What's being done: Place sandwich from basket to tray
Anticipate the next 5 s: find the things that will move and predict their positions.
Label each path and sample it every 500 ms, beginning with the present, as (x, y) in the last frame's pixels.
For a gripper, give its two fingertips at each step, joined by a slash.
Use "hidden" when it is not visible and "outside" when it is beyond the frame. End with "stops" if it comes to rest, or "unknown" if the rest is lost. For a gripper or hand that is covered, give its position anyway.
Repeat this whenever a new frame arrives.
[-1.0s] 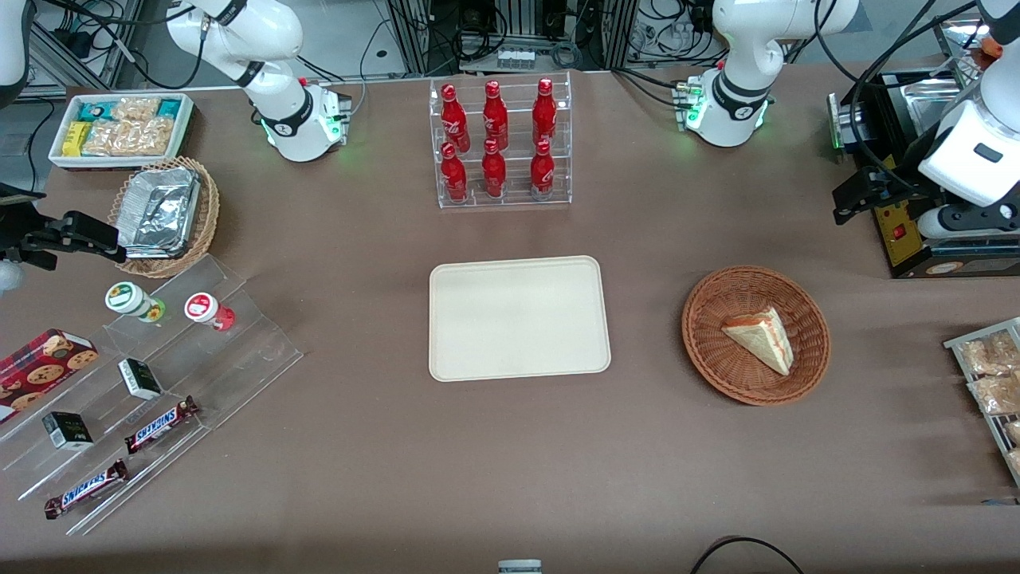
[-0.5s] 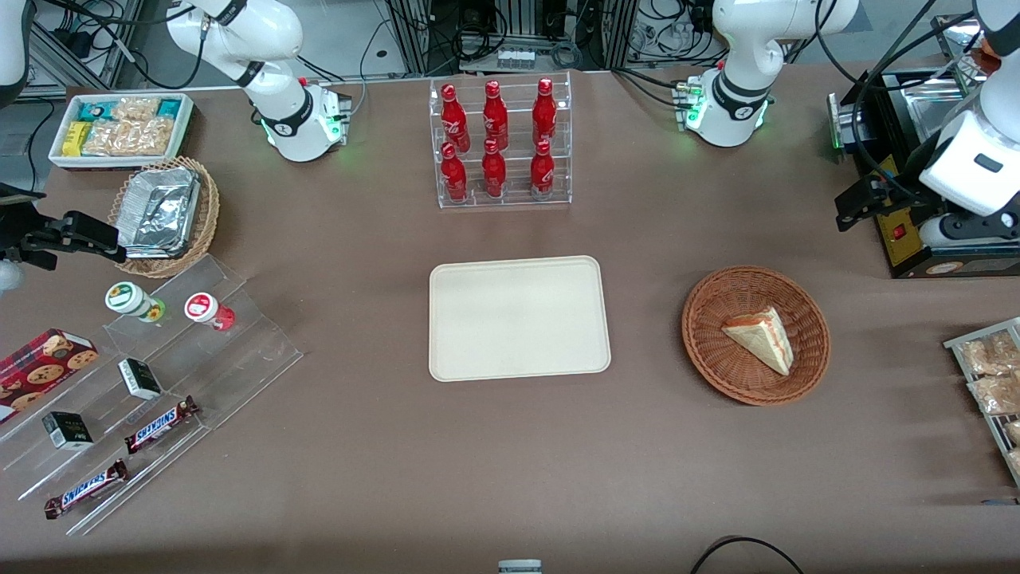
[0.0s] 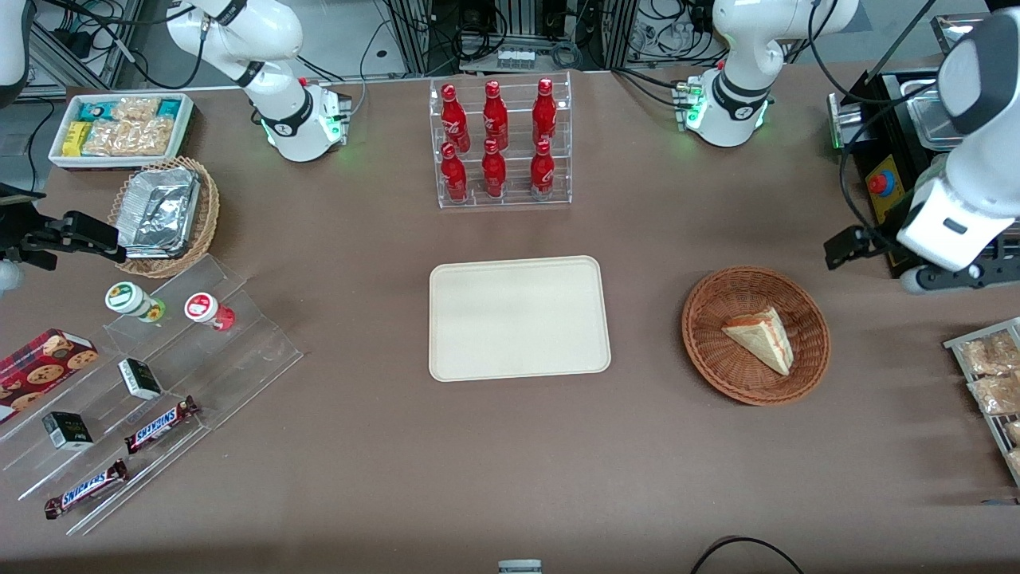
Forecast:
triangular sandwich: (762, 338) (762, 338) (762, 338) (762, 338) (762, 338) (763, 340) (764, 342) (743, 341) (647, 348) (559, 342) (534, 339)
gripper: (831, 264)/(891, 257) (802, 305)/(848, 289) (784, 327)/(816, 300) (760, 344)/(789, 317) (752, 341)/(780, 314) (752, 336)/(771, 317) (764, 332)/(772, 324) (745, 322)/(753, 317) (633, 320)/(643, 318) (548, 311)/(557, 310) (512, 312)/(520, 311)

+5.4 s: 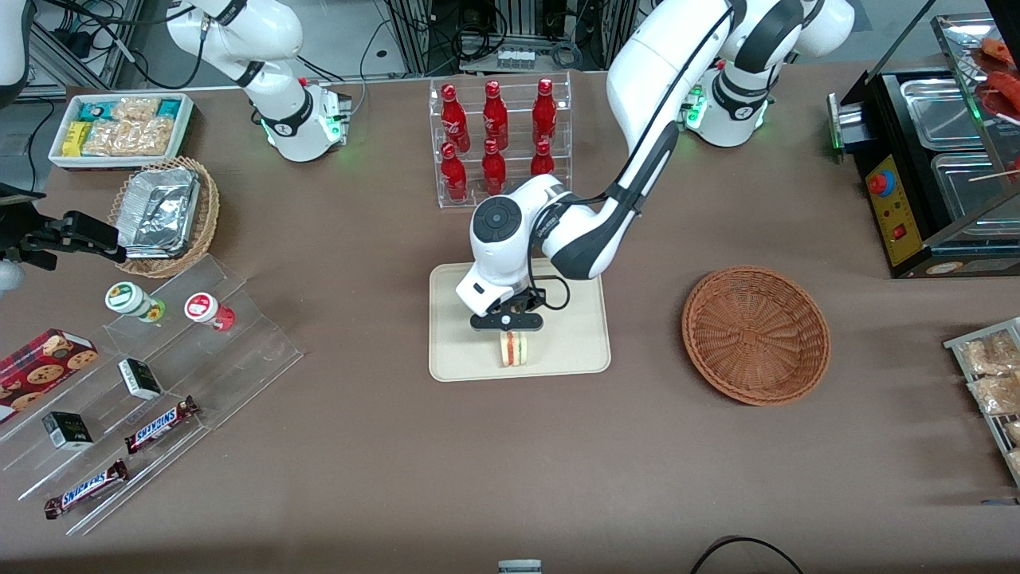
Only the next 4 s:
gripper: (509, 314)/(517, 314) (506, 314)/(521, 314) (488, 314)/(531, 314) (532, 304)/(582, 297) (634, 284)/(693, 273) (727, 260)/(791, 252) (799, 240)/(865, 234) (844, 216)/(912, 210) (865, 207)/(934, 201)

